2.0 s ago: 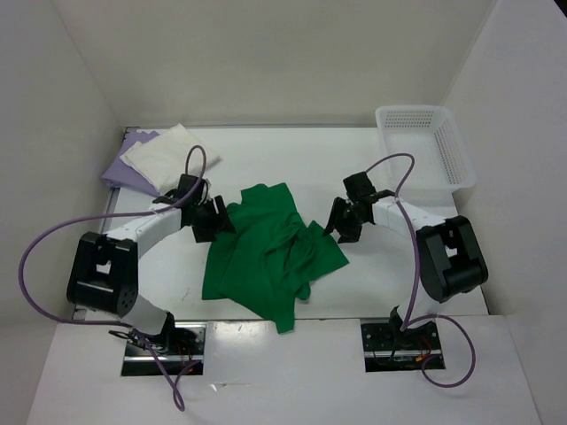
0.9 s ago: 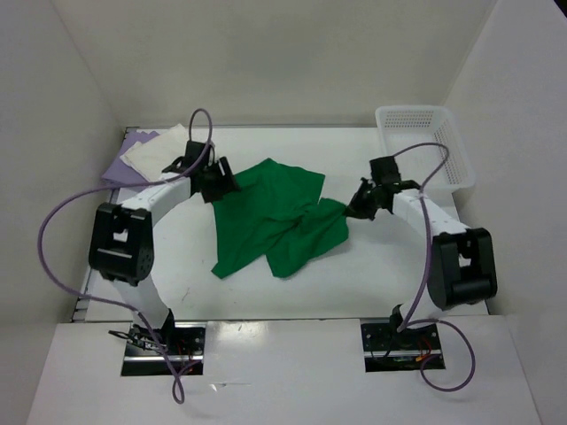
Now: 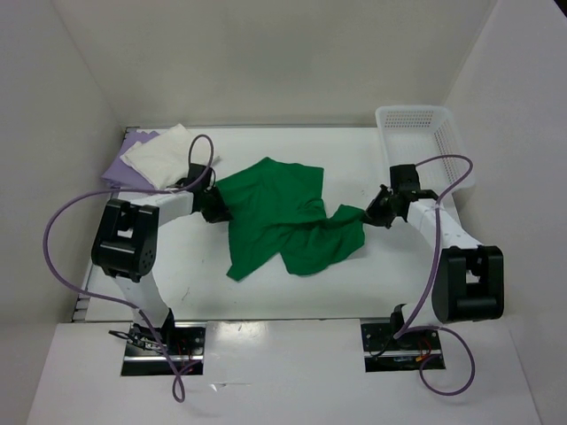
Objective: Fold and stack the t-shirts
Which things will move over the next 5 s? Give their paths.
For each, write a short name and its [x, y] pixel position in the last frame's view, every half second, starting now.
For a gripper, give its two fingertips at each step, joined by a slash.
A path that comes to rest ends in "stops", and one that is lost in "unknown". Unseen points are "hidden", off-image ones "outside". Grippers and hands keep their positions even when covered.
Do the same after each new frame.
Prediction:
green t-shirt: [283, 216] [298, 183] [253, 181] [275, 220] [276, 223] [276, 223] [275, 222] [274, 220] [273, 219] [274, 218] [273, 211]
robot's left gripper: [230, 218]/[231, 217] [216, 145]/[216, 145] [185, 126]/[185, 126] [194, 171]/[212, 157] [185, 220]/[186, 219] [172, 251]/[178, 240] [172, 254]/[175, 247] [166, 218]/[166, 218] [164, 201]/[164, 201] [184, 213]/[184, 213] [184, 217]/[184, 217]
robot's right gripper: [361, 220]/[361, 220] [356, 150]/[356, 150] [338, 213]/[338, 213] [326, 271]/[337, 274] [323, 244]/[323, 244] [321, 238]/[323, 239] [322, 237]/[324, 237] [324, 239]/[332, 242] [335, 247]/[338, 249] [346, 242]/[346, 242] [345, 213]/[354, 220]

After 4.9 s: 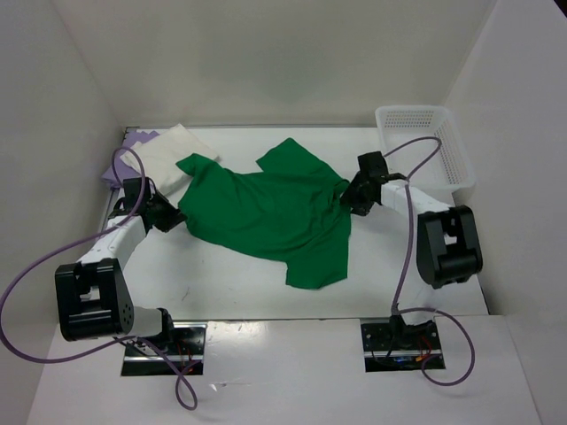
green t-shirt: [273, 211] [274, 212] [275, 212] [274, 211] [271, 205] [268, 172] [273, 156] [277, 169] [277, 132] [278, 127] [280, 184]
robot's left gripper: [185, 217]/[185, 217] [186, 217]/[186, 217] [190, 220]/[190, 220] [190, 222]/[190, 222] [190, 220]/[190, 220] [178, 128]/[178, 128] [120, 68]/[120, 68] [170, 119]/[170, 119] [146, 42]/[146, 42] [174, 137]/[174, 137] [187, 225]/[187, 225]
robot's right gripper: [341, 205]/[351, 211] [335, 257]/[339, 260] [331, 272]/[341, 278] [333, 272]/[336, 274] [331, 262]/[331, 262] [347, 125]/[347, 125] [420, 67]/[420, 67] [361, 66]/[361, 66] [399, 12]/[399, 12] [369, 146]/[369, 146] [363, 232]/[363, 232]

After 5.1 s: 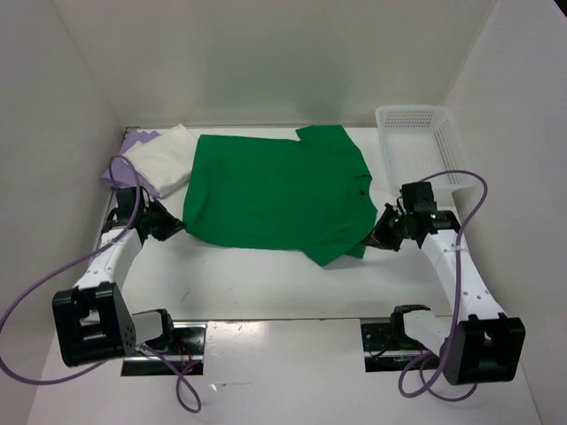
green t-shirt: [281, 193] [283, 190] [283, 182] stops
robot's left gripper: [184, 225]/[184, 225] [185, 213]/[185, 213] [189, 195]/[189, 195] [192, 187]/[193, 185] [182, 187]/[187, 181] [180, 216]/[184, 210] [187, 208]/[187, 206] stops
robot's right gripper: [363, 242]/[363, 242] [364, 218]/[364, 218] [366, 179]/[366, 179] [364, 172]/[364, 172] [367, 169]/[369, 170] [366, 219]/[368, 221] [365, 220]/[374, 228] [368, 208]/[375, 215] [363, 211]/[366, 214] [363, 212]/[363, 212] [365, 195]/[365, 195]

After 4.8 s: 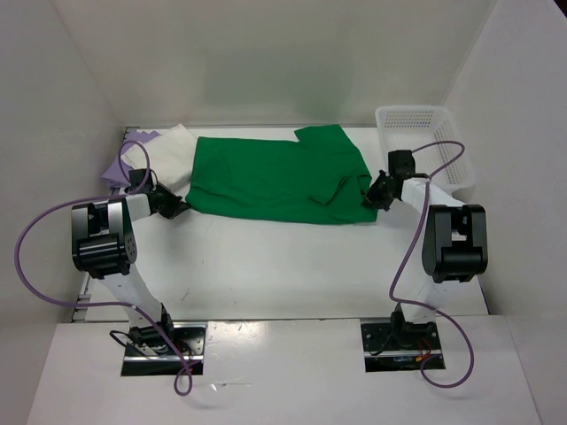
green t-shirt: [283, 178] [283, 178] [283, 178] [283, 179] [284, 185] [289, 204] [294, 220] stops
robot's left gripper: [189, 206]/[189, 206] [189, 206]/[189, 206] [188, 208]/[188, 208] [192, 209]/[192, 209] [188, 217]/[188, 217] [186, 241]/[186, 241] [183, 262]/[196, 241] [202, 225]/[204, 222] [239, 243]/[243, 241] [226, 245]/[230, 243] [218, 249]/[223, 246]
robot's right gripper: [363, 204]/[363, 204] [362, 195]/[366, 198] [374, 203]/[374, 203] [367, 219]/[373, 225] [374, 221]/[374, 221] [385, 235]/[385, 235] [387, 241]/[397, 249] [360, 239]/[362, 241] [340, 236]/[348, 242] [340, 241]/[347, 245] [336, 235]/[337, 235]

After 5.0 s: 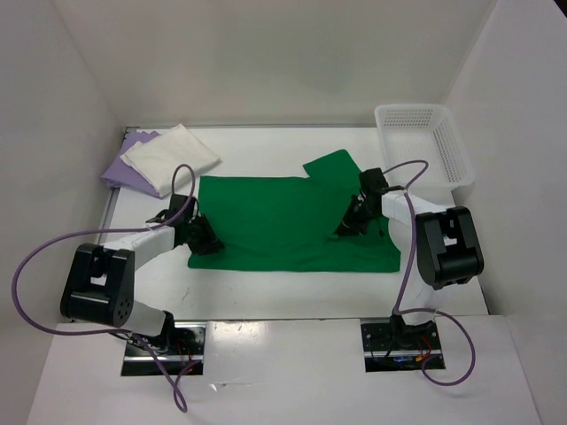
green t-shirt: [296, 221] [296, 221] [296, 221] [291, 225] [283, 231] stops
robot's left gripper: [218, 249]/[223, 246] [218, 247]/[222, 244] [235, 243]/[236, 243] [240, 256]/[241, 255] [225, 273]/[227, 272] [202, 204]/[209, 198] [179, 194]/[189, 187] [180, 191]/[184, 188] [182, 193]/[185, 191] stops
robot's right gripper: [335, 233]/[336, 233] [317, 208]/[324, 214] [313, 240]/[313, 240] [309, 259]/[309, 259] [305, 278]/[305, 278] [303, 237]/[303, 237] [300, 236]/[300, 236] [301, 230]/[302, 230] [330, 174]/[334, 177] [334, 171]/[336, 172] [333, 148]/[341, 151]

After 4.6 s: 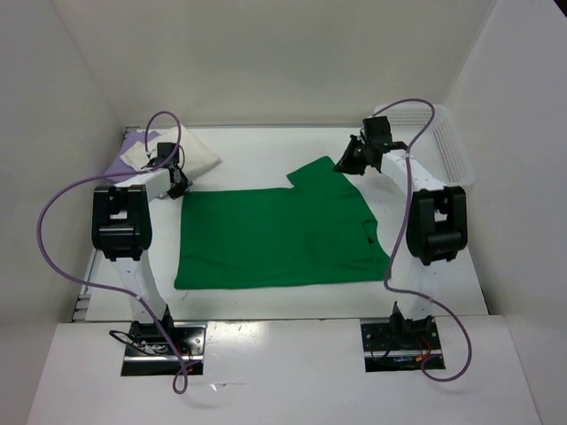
green t-shirt: [283, 234] [283, 234] [283, 234] [283, 235] [283, 241] [283, 247] [284, 251] stops
robot's left gripper: [184, 192]/[184, 192] [186, 193]/[186, 193] [187, 193]/[187, 193] [188, 193]/[188, 193] [187, 194]/[187, 194] [179, 214]/[179, 214] [179, 229]/[179, 229] [174, 221]/[180, 216] [228, 230]/[234, 226] stops
robot's right gripper: [335, 169]/[335, 169] [333, 146]/[341, 149] [322, 155]/[329, 157] [325, 159]/[325, 159] [340, 170]/[340, 170] [365, 214]/[365, 214] [369, 235]/[369, 235] [368, 240]/[368, 240] [320, 219]/[328, 221] [315, 226]/[322, 227] [323, 232]/[323, 232]

